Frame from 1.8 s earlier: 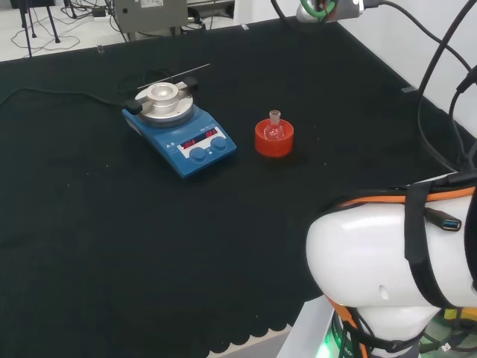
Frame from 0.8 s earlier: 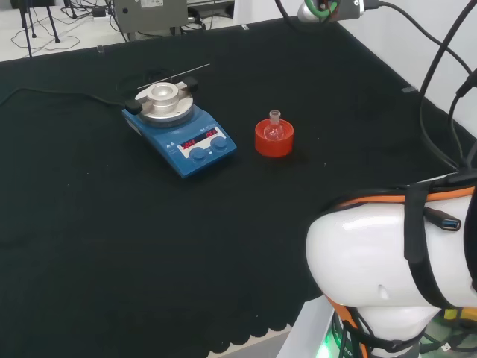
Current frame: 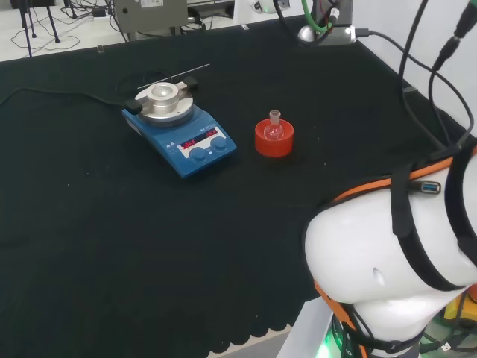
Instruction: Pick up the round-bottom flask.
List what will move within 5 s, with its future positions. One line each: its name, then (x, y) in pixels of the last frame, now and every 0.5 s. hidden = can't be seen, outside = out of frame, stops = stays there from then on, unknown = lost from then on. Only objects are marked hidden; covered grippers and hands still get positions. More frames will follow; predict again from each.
robot's hand: outside (274, 12) (283, 33) (289, 37) (281, 68) (282, 94) (283, 104) (283, 112) (280, 112) (277, 112) (276, 111)

